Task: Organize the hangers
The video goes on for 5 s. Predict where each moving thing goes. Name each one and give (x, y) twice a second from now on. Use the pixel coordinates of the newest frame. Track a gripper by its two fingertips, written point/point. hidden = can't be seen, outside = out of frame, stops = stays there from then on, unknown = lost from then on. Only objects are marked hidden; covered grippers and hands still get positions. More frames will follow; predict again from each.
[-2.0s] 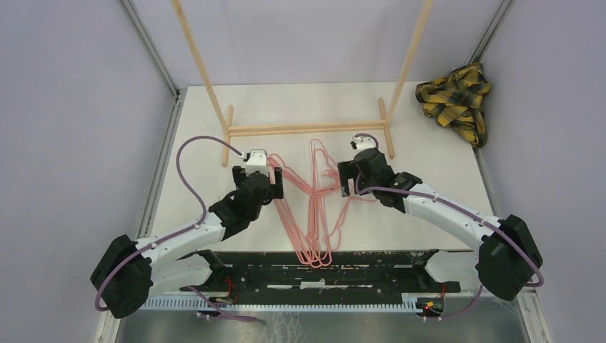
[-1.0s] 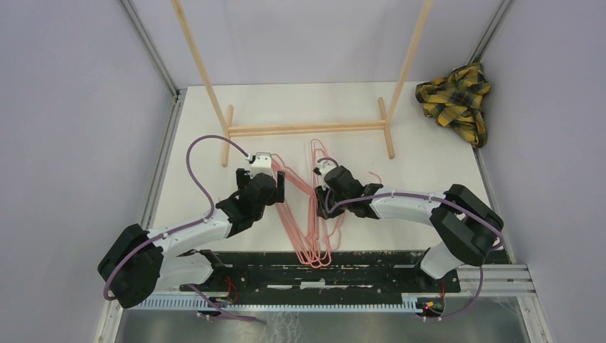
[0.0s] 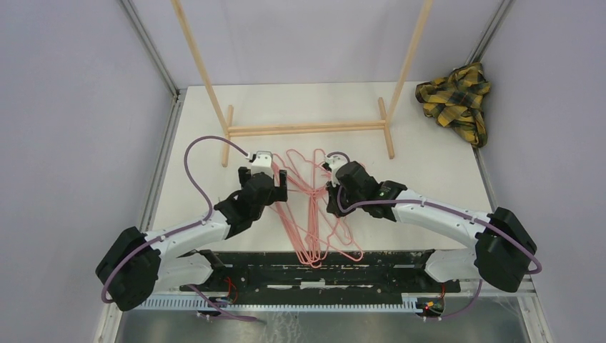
pink wire hanger: (328, 202) (328, 183) (329, 160) (330, 138) (339, 87) (344, 60) (349, 42) (368, 38) (395, 38) (403, 39) (412, 40)
robot's left gripper: (258, 180)/(284, 183) (264, 179)/(289, 181) (264, 168)/(290, 170) (256, 165)/(283, 167) (254, 169)/(281, 171) (251, 171)/(278, 172) (248, 171)/(276, 171) (247, 172)/(275, 173) stops
robot's right gripper: (328, 210)/(328, 210) (324, 206)/(324, 206) (331, 198)/(331, 198) (342, 133)/(342, 133) (343, 84)/(343, 84) (352, 63)/(352, 63) (354, 39)/(354, 39) (365, 40)/(365, 40) (408, 36)/(408, 36) (413, 42)/(425, 44) (427, 63)/(459, 68)

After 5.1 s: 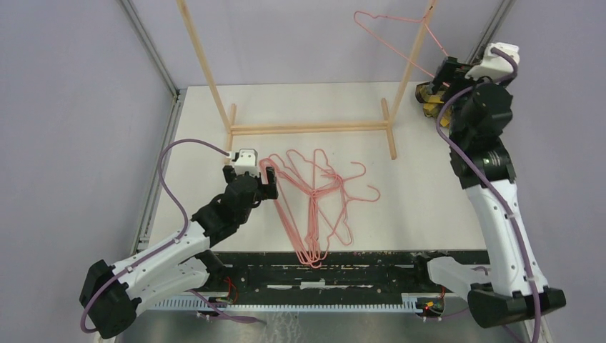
pink wire hanger: (327, 196) (327, 196) (327, 196) (326, 195) (326, 195) (324, 189) (308, 172) (291, 156) (278, 93) (282, 40) (305, 30)
robot's right gripper: (442, 66)/(477, 73) (367, 123)/(389, 120) (345, 201)/(359, 199) (343, 214)/(353, 212) (341, 214)/(341, 214) (354, 205)/(354, 205) (353, 191)/(353, 191) (320, 174)/(320, 174) (305, 114)/(305, 114) (312, 70)/(312, 70) (329, 57)/(329, 57)

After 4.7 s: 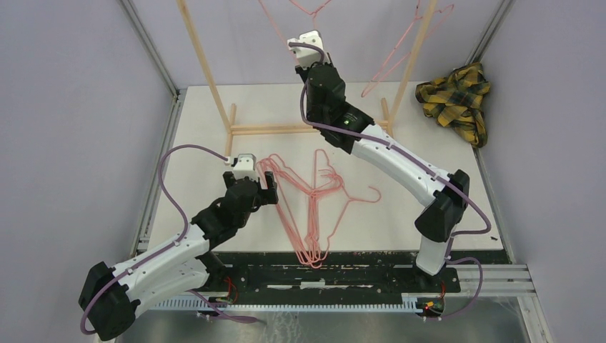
pink wire hanger: (408, 37) (409, 39) (408, 42) (416, 41) (424, 40) (423, 41) (421, 41) (422, 44) (424, 47) stops
pink wire hanger: (299, 30) (310, 30) (348, 32) (387, 35) (417, 38) (414, 40) (411, 41) (411, 45) (414, 49) (413, 50) (409, 51)
robot's left gripper: (249, 183)/(275, 183) (249, 183)/(275, 184) (248, 184)/(275, 184) (248, 184)/(275, 184) (249, 185)/(275, 185) (249, 186)/(276, 186) (250, 187)/(277, 188) (253, 190)/(279, 192) (253, 192)/(279, 194) stops
robot's right gripper: (323, 61)/(323, 61) (333, 62)/(333, 62) (356, 61)/(356, 61) (394, 60)/(394, 60) (412, 63)/(412, 63) (401, 79)/(426, 83) (423, 79)/(451, 82) (341, 145)/(357, 139) (312, 219)/(321, 214) (306, 218)/(311, 215) (314, 214)/(314, 214)

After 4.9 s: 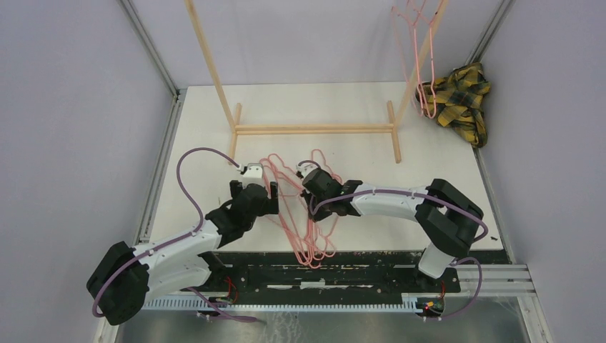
pink wire hanger: (411, 51) (406, 49) (407, 49) (408, 49) (404, 46) (403, 44) (409, 42) (419, 41) stops
pink wire hanger: (304, 202) (307, 171) (312, 114) (319, 68) (334, 48) (349, 38) (378, 36) (407, 38) (416, 43) (411, 44) (411, 44)
robot's right gripper: (310, 216)/(310, 216) (325, 187)/(325, 187) (331, 137)/(331, 137) (337, 81)/(337, 81) (347, 63)/(347, 63) (355, 55)/(355, 55) (369, 54)/(369, 54) (405, 54)/(405, 54) (406, 62)/(418, 65) (420, 68)/(449, 74) (356, 116)/(376, 111)

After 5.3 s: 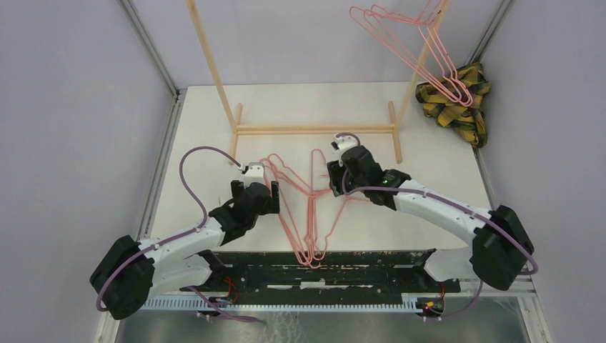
pink wire hanger: (323, 204) (323, 204) (318, 205) (313, 205) (311, 190) (311, 140) (323, 64) (342, 34) (349, 22) (365, 22) (376, 34)
robot's right gripper: (330, 185)/(343, 180) (312, 213)/(323, 209) (311, 211)/(311, 211) (321, 202)/(321, 202) (325, 193)/(325, 193) (332, 141)/(332, 141) (337, 69)/(337, 69) (354, 42)/(354, 42) (355, 24)/(355, 24) (366, 23)/(366, 23) (372, 31)/(384, 31)

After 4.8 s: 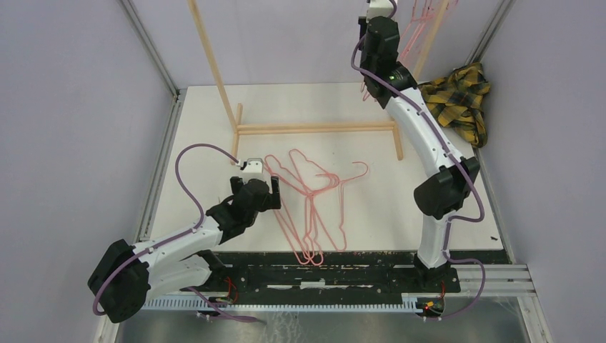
pink wire hanger: (377, 28) (375, 43) (376, 46) (376, 45) (377, 45) (376, 47) (371, 46) (369, 44) stops
pink wire hanger: (327, 196) (327, 196) (327, 196) (327, 196) (327, 196) (327, 197) (334, 191) (349, 174) (348, 171) (309, 178) (307, 184)
robot's right gripper: (376, 25)/(376, 25) (368, 49)/(393, 47) (397, 59)/(426, 56) (323, 169)/(339, 159) (338, 199)/(354, 194) (338, 198)/(340, 197) (346, 193)/(346, 193) (364, 175)/(364, 175) (365, 170)/(365, 170) (325, 176)/(325, 176) (308, 184)/(308, 184)

